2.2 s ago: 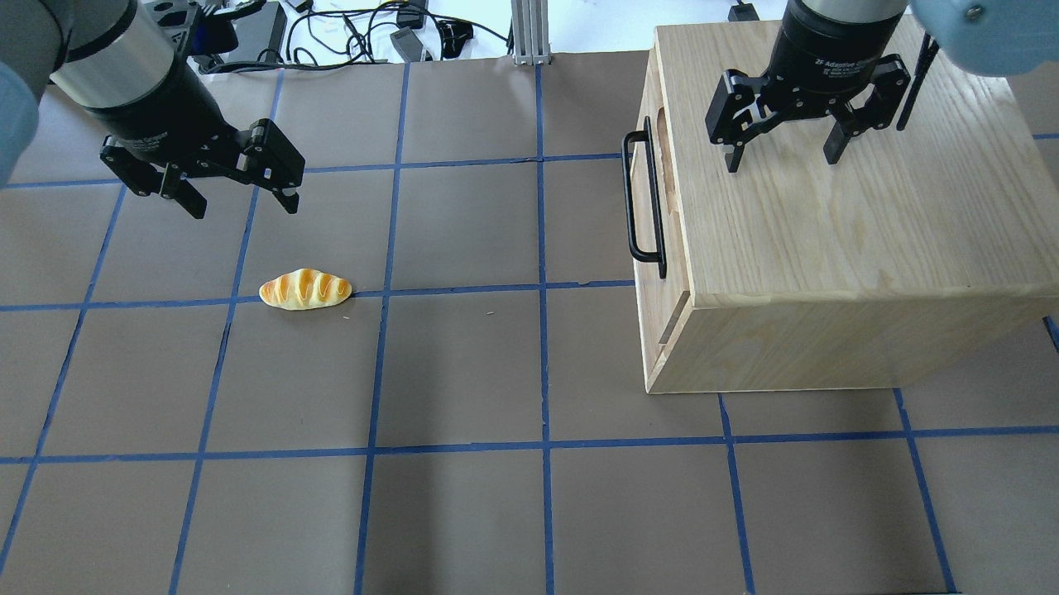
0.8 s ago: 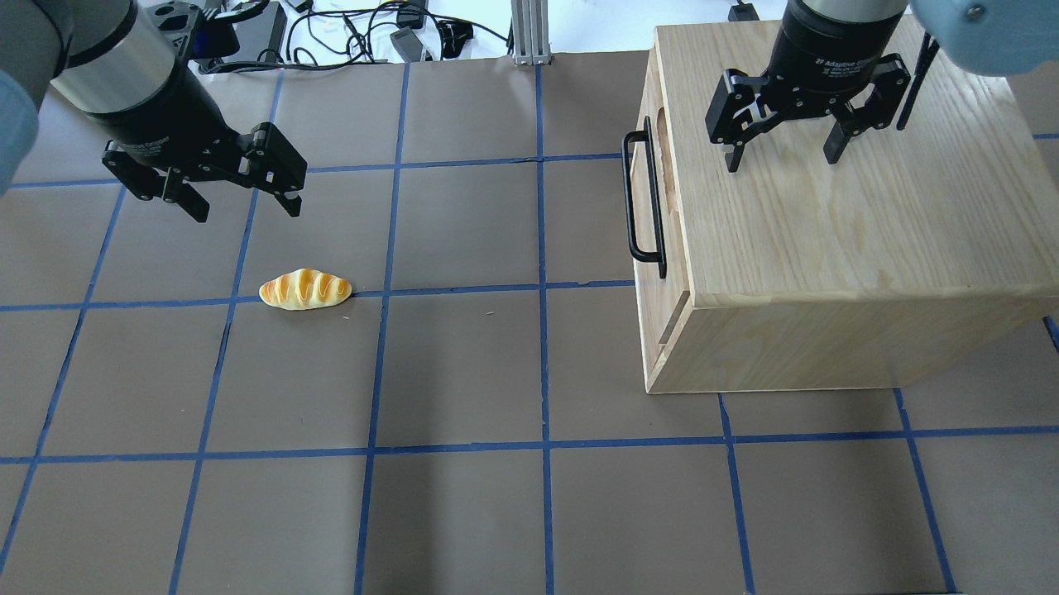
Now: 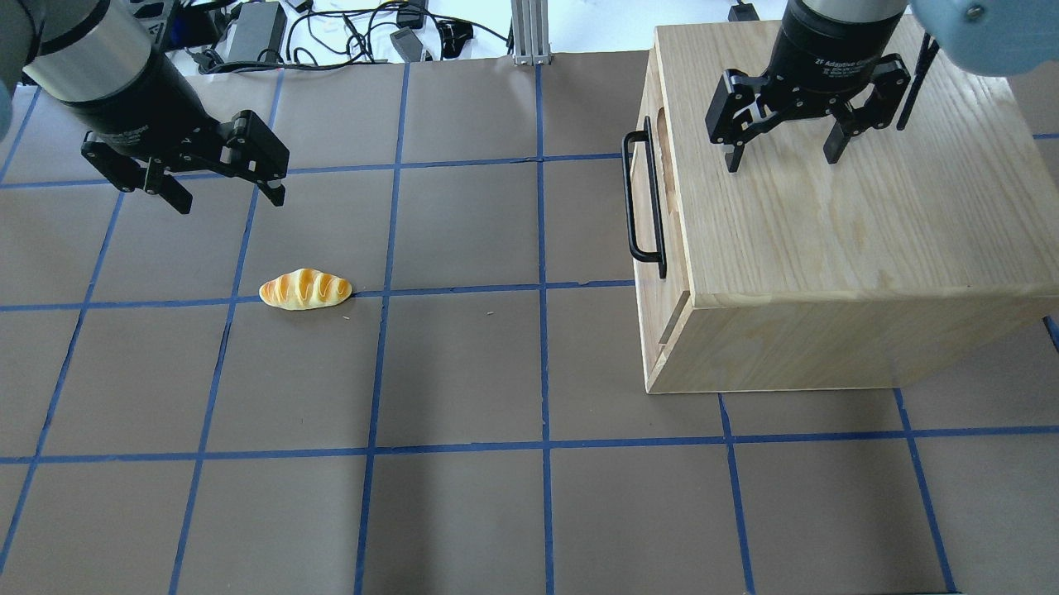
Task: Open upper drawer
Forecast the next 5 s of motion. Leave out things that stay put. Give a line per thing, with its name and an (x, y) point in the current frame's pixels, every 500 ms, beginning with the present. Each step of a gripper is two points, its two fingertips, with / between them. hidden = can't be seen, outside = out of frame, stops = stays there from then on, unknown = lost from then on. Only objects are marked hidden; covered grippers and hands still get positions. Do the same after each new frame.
wooden drawer with black handle: (804, 193) (804, 193) (804, 193) (804, 193) (804, 193) (804, 193) (804, 193) (804, 193) (804, 193) (791, 193) (780, 194)
robot's left gripper: (192, 206)/(278, 199) (223, 201)/(305, 191) (313, 176)/(392, 161) (439, 179)/(516, 157) (514, 194)/(589, 176) (552, 202)/(625, 189) (566, 211)/(637, 202) (572, 208)/(642, 201) (571, 201)/(640, 197) (553, 194)/(621, 195) (542, 190)/(611, 192)

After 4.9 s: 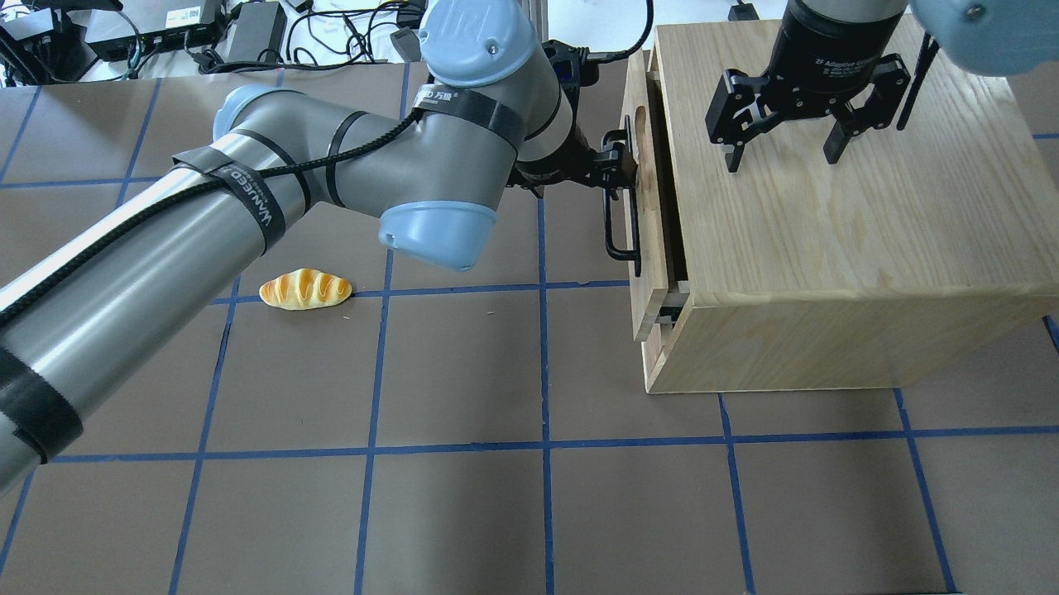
wooden drawer with black handle: (781, 193) (775, 195) (760, 195) (744, 195) (729, 195) (717, 196) (701, 197) (686, 197) (678, 197) (672, 197) (662, 198)
robot's left gripper: (544, 191)/(612, 192) (538, 192)/(607, 193) (522, 190)/(591, 190) (508, 188)/(577, 187) (493, 185)/(560, 185) (481, 184)/(548, 184) (469, 183)/(536, 185) (452, 179)/(519, 180) (444, 178)/(512, 180) (440, 176)/(507, 180) (431, 171)/(498, 177)

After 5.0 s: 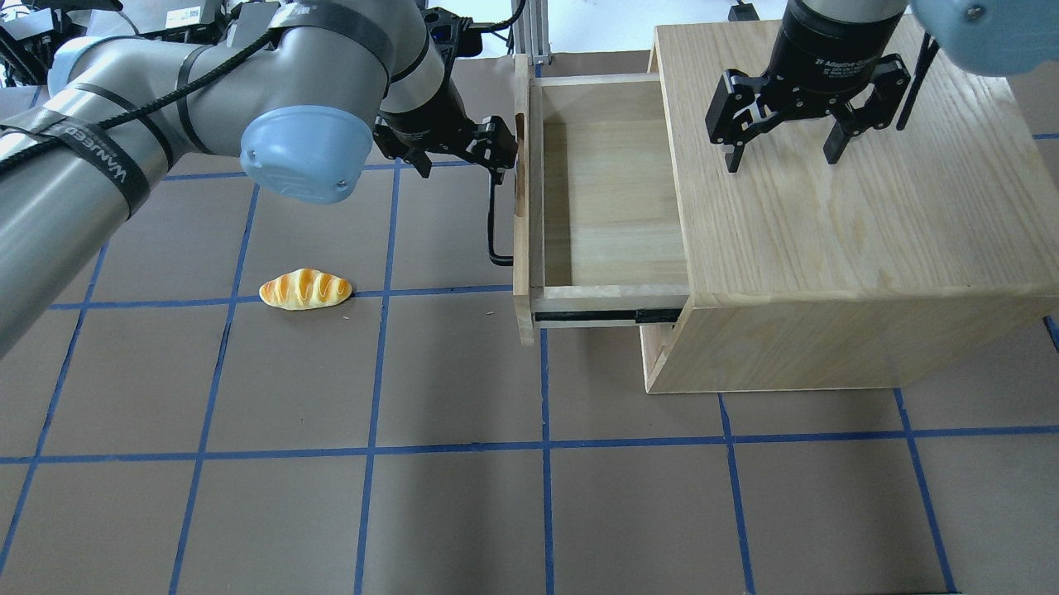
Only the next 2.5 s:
robot's left gripper: (430, 171)/(497, 177) (421, 167)/(487, 174) (405, 165)/(475, 172) (313, 147)/(391, 149) (205, 158)/(290, 153) (188, 179)/(275, 172)

